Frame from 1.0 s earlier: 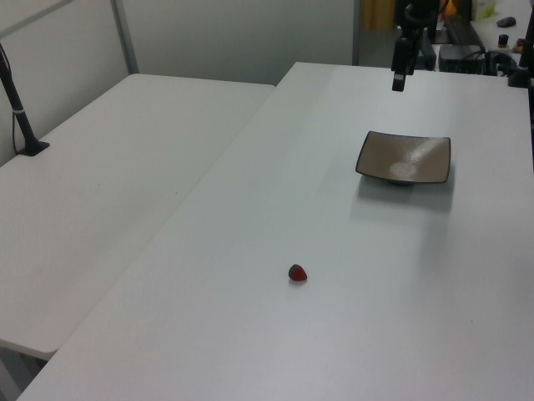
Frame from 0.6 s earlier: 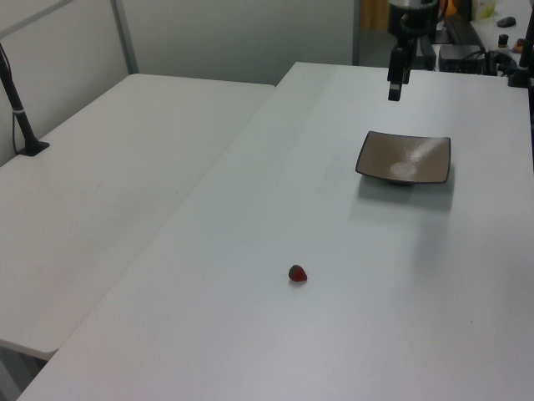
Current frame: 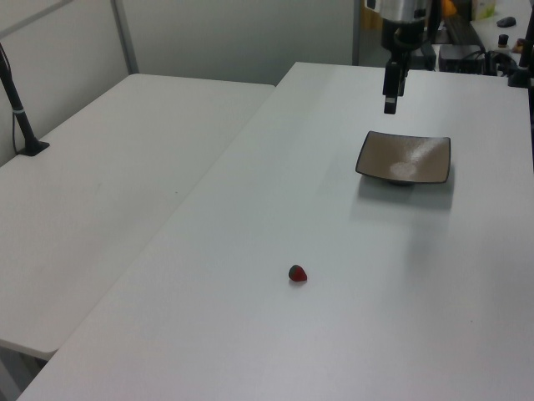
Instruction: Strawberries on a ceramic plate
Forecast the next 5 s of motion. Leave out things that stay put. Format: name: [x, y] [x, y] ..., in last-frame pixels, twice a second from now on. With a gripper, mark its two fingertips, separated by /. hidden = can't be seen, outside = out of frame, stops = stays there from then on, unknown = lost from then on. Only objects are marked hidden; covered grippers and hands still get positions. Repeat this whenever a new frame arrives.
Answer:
red strawberry: [298, 273] [298, 273] [298, 273] [298, 273] [298, 273] [298, 273] [298, 273] [296, 263] [307, 224] [354, 144] [400, 96]
gripper: [398, 96]/[390, 112] [380, 106]/[374, 122] [343, 144]/[337, 163] [313, 199]/[304, 221] [304, 233]/[296, 257] [302, 251]/[296, 277] [301, 264]/[298, 284] [297, 268]/[295, 278] [304, 220]/[302, 229] [351, 138]/[350, 146] [407, 91]/[408, 97]

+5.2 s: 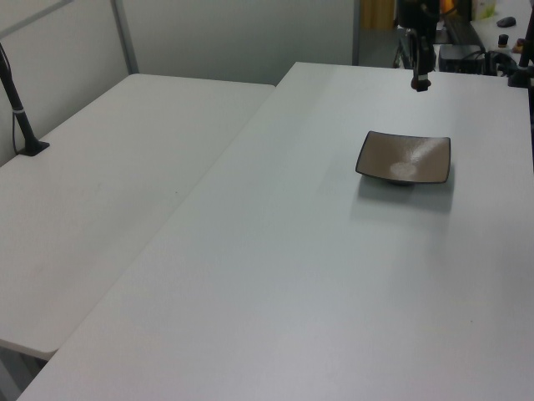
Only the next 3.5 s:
red strawberry: [421, 84] [424, 95] [411, 122] [402, 150] [404, 160] stops
gripper: [418, 86]/[421, 91] [429, 89]/[434, 92] [405, 122]/[409, 127] [399, 153]/[402, 159] [395, 135]/[402, 150] [398, 72]/[394, 87] [409, 59]/[401, 73] [397, 82]/[391, 97]

